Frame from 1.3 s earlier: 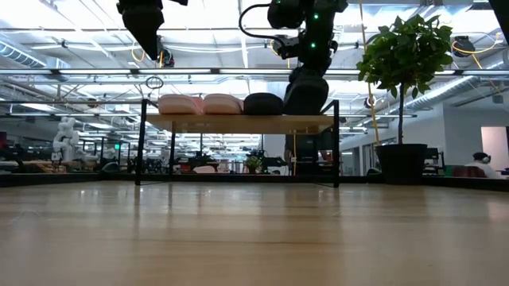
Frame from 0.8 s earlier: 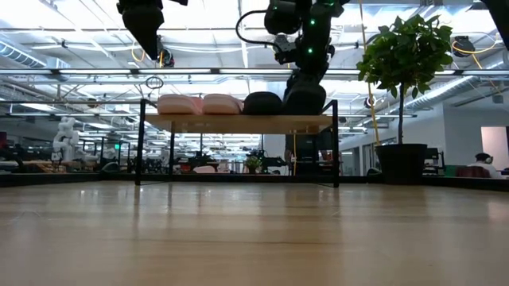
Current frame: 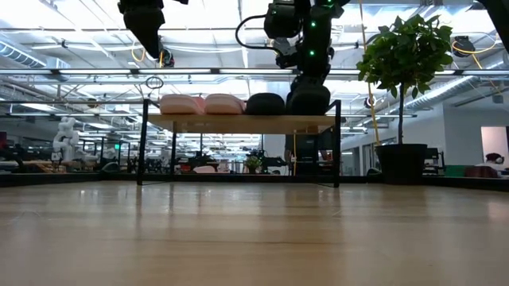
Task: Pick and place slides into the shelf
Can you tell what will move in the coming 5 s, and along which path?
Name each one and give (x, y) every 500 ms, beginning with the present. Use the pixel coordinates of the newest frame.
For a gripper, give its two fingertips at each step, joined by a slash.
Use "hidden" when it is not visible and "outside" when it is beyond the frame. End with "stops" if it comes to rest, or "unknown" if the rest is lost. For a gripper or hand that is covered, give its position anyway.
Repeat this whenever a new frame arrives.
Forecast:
robot's right gripper: (313, 98)/(313, 98) (310, 101)/(310, 101) (310, 103)/(311, 102) (310, 103)/(311, 102) (309, 101)/(310, 100) (308, 103)/(308, 103) (308, 106)/(309, 102) (309, 104)/(309, 100) (309, 105)/(309, 99) (307, 104)/(306, 97) (310, 95)/(309, 88)

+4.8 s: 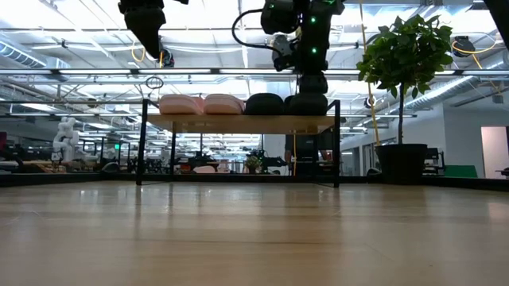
robot's left gripper: (156, 56)/(157, 59) (156, 56)/(156, 59) (119, 15)/(122, 12) outside (97, 16)/(97, 7) (97, 51)/(99, 42) (114, 77)/(118, 72) (122, 94)/(126, 91) (135, 109)/(139, 106) (132, 126)/(136, 124) (127, 132)/(131, 131)
robot's right gripper: (308, 101)/(307, 94) (313, 83)/(313, 76) (333, 15)/(337, 10) outside/(395, 0) (394, 28)/(398, 34) (400, 39)/(402, 48) (400, 77)/(405, 82) (404, 85)/(409, 89) (393, 114)/(398, 118) (402, 122)/(410, 124) (404, 131)/(412, 131)

